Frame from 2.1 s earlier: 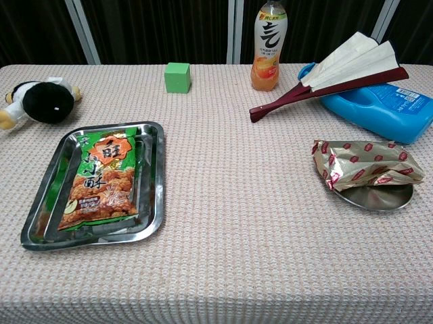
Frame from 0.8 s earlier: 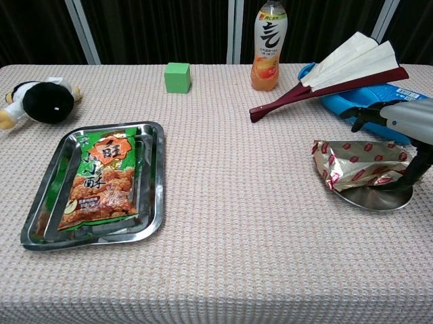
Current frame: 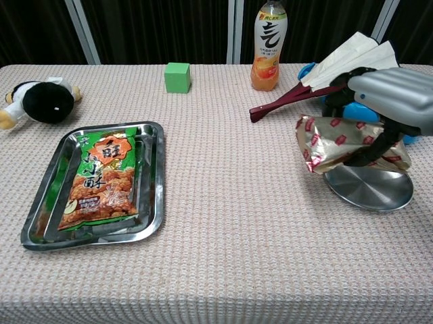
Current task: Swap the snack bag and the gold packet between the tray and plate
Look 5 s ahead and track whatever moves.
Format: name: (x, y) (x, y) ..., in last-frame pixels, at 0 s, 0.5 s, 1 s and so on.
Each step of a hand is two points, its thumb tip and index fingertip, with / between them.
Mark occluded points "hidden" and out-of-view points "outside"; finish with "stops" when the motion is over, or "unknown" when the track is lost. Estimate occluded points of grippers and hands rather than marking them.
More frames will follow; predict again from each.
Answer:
gold foil packet: (350, 144) (240, 165) (223, 190) stops
green and orange snack bag: (103, 178) (103, 178) (103, 178) (103, 178) (103, 178) (103, 179) (104, 179) (121, 155) (167, 105) (194, 121) (191, 132)
left robot hand: outside outside outside outside (55, 182)/(117, 117) (60, 198)/(129, 147) (70, 199)/(136, 163) (91, 171)/(146, 146) (138, 120)/(188, 92) (173, 125)/(222, 80) (161, 146)/(221, 73)
right robot hand: (345, 163)/(327, 119) (245, 182)/(216, 138) (253, 191)/(197, 119) (371, 105)/(342, 9) outside outside outside outside outside outside outside

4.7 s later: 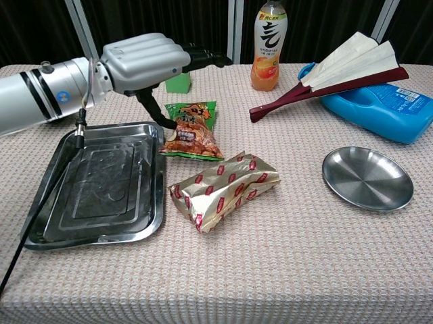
gold foil packet: (223, 190) (223, 190) (223, 190) (223, 190) (225, 189) (226, 194) (226, 198) (185, 165) (114, 139) (95, 153) (94, 158)
left robot hand: (176, 126)/(231, 63) (151, 160)/(214, 80) (155, 195)/(228, 114) (187, 218)/(270, 155) (194, 220)/(276, 168) (194, 223)/(270, 181) (193, 223)/(268, 186) (152, 190)/(228, 145) (86, 165)/(154, 116) (58, 167)/(119, 104) outside

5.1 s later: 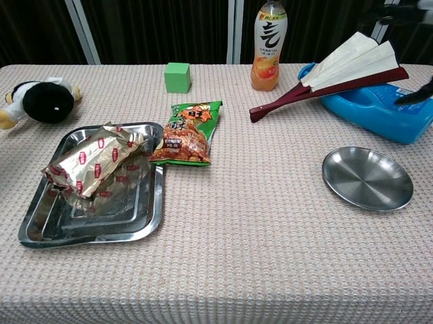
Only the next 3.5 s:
green and orange snack bag: (188, 134) (188, 134) (188, 135) (195, 136) (230, 105) (362, 130) (367, 168) (375, 175)
right robot hand: (396, 103)/(360, 19) (285, 131)/(241, 69) (216, 151)/(173, 103) (216, 145)/(185, 120) (251, 108)/(221, 77) (386, 131)/(347, 98) (387, 168)/(342, 123) outside

